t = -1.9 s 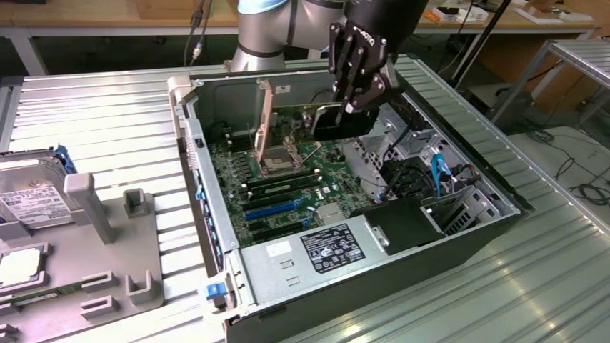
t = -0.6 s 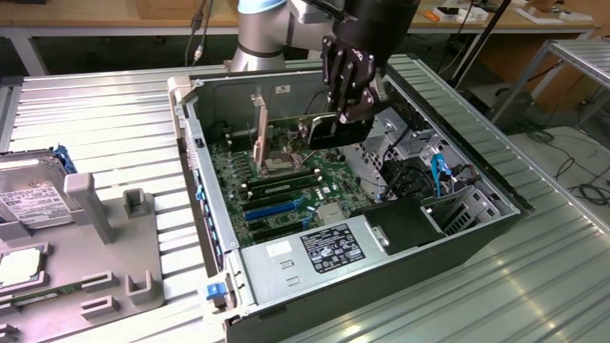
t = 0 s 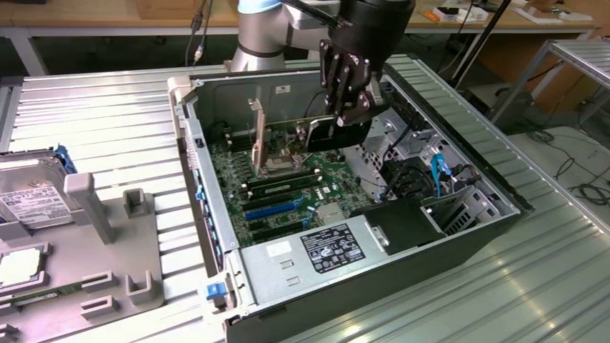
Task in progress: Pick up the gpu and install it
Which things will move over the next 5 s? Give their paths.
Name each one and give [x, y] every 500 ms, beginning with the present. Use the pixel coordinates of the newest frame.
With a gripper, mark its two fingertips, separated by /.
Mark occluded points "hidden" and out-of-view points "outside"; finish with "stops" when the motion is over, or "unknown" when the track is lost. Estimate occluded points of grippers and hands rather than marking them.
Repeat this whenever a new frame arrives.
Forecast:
graphics card with black heatsink: [308, 139] [308, 139] [307, 141] [306, 143] [303, 146] [300, 150] [297, 153] [295, 155] [294, 157] stops
gripper: [330, 123]/[336, 132] [330, 123]/[336, 132] [330, 123]/[335, 132] [328, 126]/[333, 135] [326, 131]/[331, 139] [321, 135]/[325, 144] [317, 139]/[321, 148] [315, 141]/[319, 150] [314, 142]/[318, 151] stops

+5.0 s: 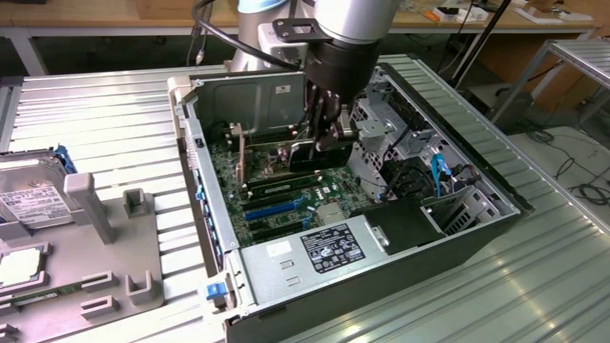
gripper: [313, 146]/[316, 155] [312, 148]/[316, 157] [312, 148]/[316, 157] [312, 148]/[316, 157] [312, 148]/[316, 157] [312, 150]/[315, 159] [311, 153]/[315, 161] [311, 153]/[315, 162] [311, 154]/[315, 162] [311, 154]/[315, 162] [309, 159]/[313, 168]

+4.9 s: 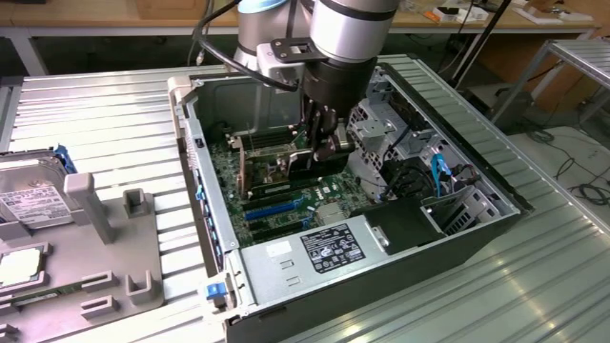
graphics card with black heatsink: [291, 170] [284, 177] [279, 183] [275, 188] [272, 192] stops
gripper: [310, 157]/[314, 166] [301, 165]/[304, 174] [297, 170]/[300, 178] [295, 176]/[298, 185] [289, 180]/[292, 189] [287, 181]/[290, 190] [287, 182]/[290, 191] stops

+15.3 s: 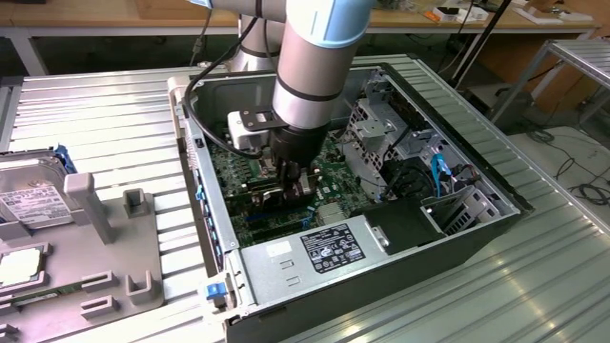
gripper: [280, 193]/[283, 201] [277, 193]/[280, 202] [277, 193]/[280, 202] [277, 193]/[280, 202] [277, 193]/[280, 202] [277, 193]/[280, 202] [276, 190]/[282, 205] [277, 184]/[283, 199] [279, 184]/[281, 191] [280, 186]/[280, 186] [279, 185]/[279, 185]

